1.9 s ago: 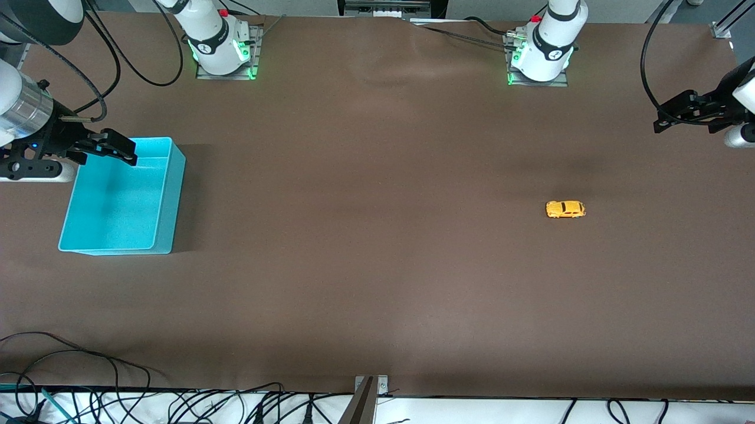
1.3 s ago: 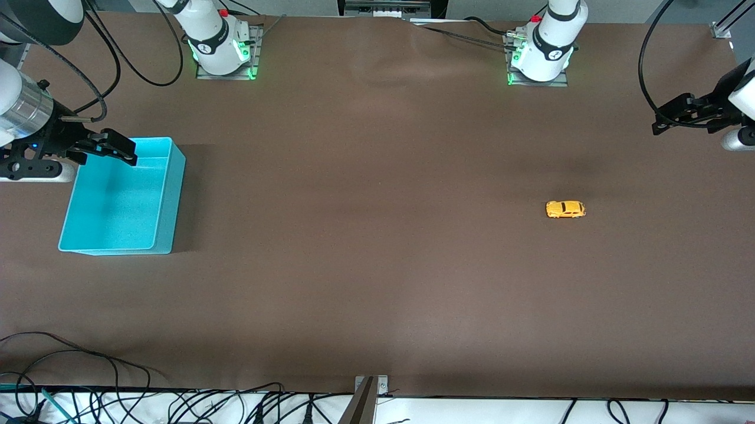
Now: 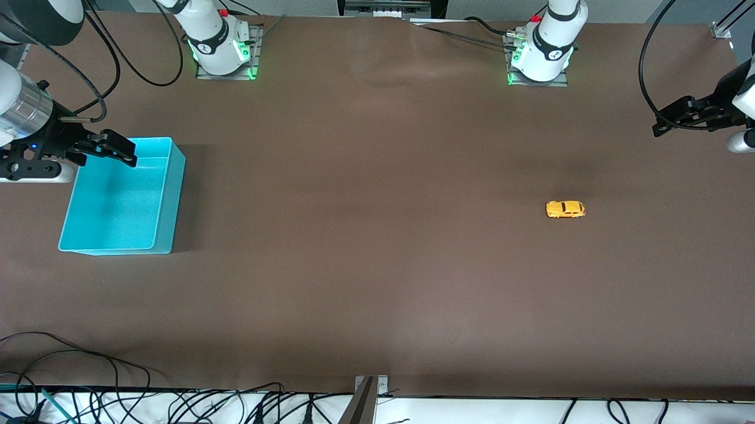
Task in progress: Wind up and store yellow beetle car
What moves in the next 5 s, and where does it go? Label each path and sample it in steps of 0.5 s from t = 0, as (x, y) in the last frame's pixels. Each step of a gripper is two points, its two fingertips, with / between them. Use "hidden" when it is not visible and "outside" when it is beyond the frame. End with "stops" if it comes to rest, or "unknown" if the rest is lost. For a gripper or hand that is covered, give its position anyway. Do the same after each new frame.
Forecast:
robot's left gripper: (657, 130)/(706, 126) (657, 130)/(706, 126) (657, 130)/(706, 126) (657, 130)/(706, 126) (658, 130)/(706, 126) (658, 130)/(707, 126) (658, 130)/(707, 126) (658, 130)/(707, 126) (656, 130)/(705, 126) (656, 130)/(705, 126) (647, 142)/(693, 137)

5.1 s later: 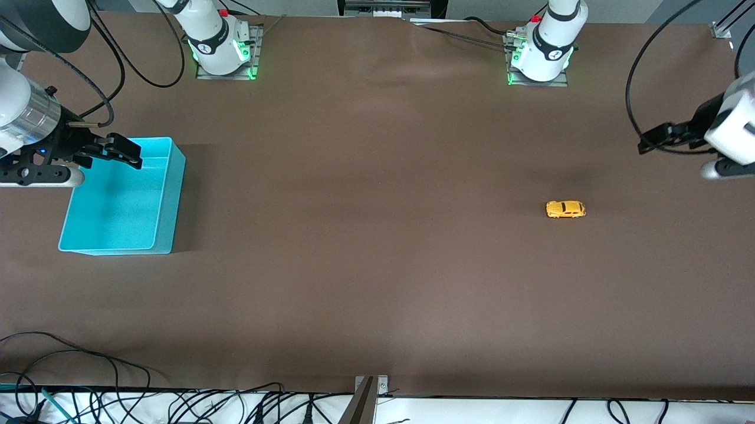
robot's left gripper: (641, 149)/(687, 145) (625, 181)/(665, 176) (606, 194)/(641, 189) (588, 195)/(621, 191) (577, 188)/(609, 190) (578, 181)/(606, 198) (577, 184)/(595, 210) (572, 189)/(583, 218) (568, 192)/(574, 218) (568, 200)/(571, 213) (563, 201)/(564, 214)

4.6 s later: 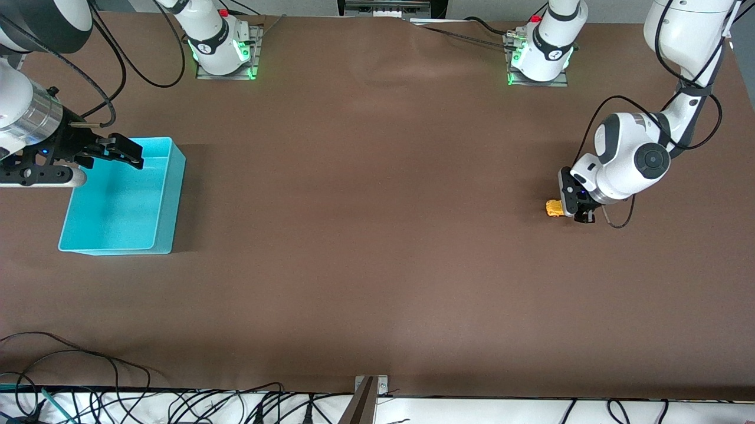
yellow toy beetle car: (565, 208) (567, 208) (569, 207) (588, 207) (612, 205) (620, 203) (610, 203) (535, 203) (391, 203) (294, 205) (246, 207)
robot's left gripper: (569, 200)/(571, 214) (563, 201)/(564, 214) (569, 201)/(570, 214) (593, 202)/(593, 215) (621, 197)/(622, 211) (628, 196)/(629, 209) (627, 194)/(630, 213) (627, 193)/(632, 222) (638, 198)/(644, 227) (657, 197)/(667, 227) (666, 196)/(677, 227)

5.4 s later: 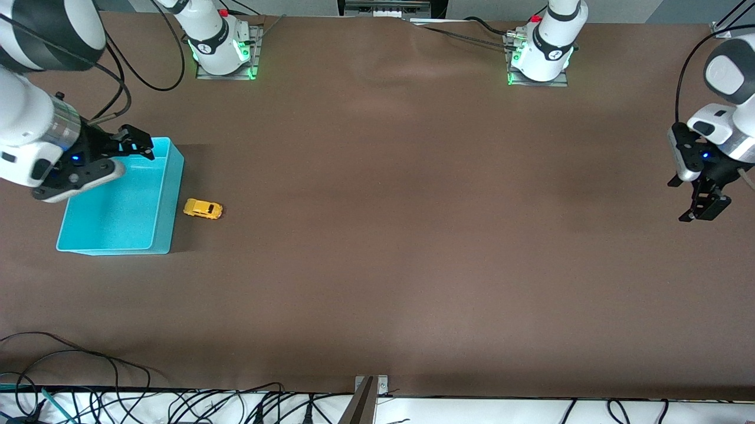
yellow toy beetle car: (203, 208) (203, 208) (203, 209) (204, 210) (204, 213) (204, 215) (194, 215) (138, 210) (129, 209) (140, 199) (139, 197)
robot's left gripper: (673, 188)/(684, 220) (690, 159)/(717, 194) (705, 118)/(749, 152) (666, 111)/(719, 131) (652, 116)/(706, 126) (645, 122)/(697, 124) stops
robot's right gripper: (108, 173)/(149, 156) (151, 193)/(175, 163) (182, 212)/(198, 181) (187, 227)/(198, 198) (192, 227)/(202, 199) (198, 219)/(203, 206) (190, 224)/(198, 211) (128, 213)/(139, 199) (120, 212)/(131, 201) (134, 204)/(144, 193) (131, 201)/(140, 190)

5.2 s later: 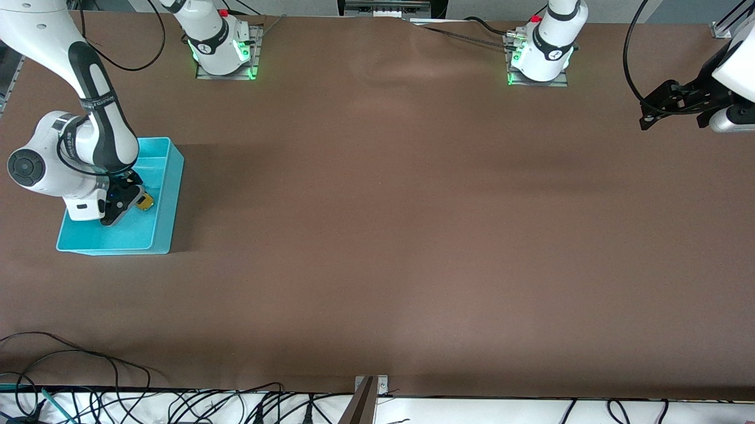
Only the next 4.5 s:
yellow toy beetle car: (138, 197) (132, 189) (125, 180) stops
robot's right gripper: (131, 201)/(140, 190) (133, 193)/(143, 183) (118, 183)/(128, 174) (119, 182)/(130, 173) (103, 191)/(126, 173) (53, 184)/(87, 167) (54, 171)/(102, 163) (104, 179)/(148, 174) (101, 172)/(145, 168) (102, 173)/(145, 169)

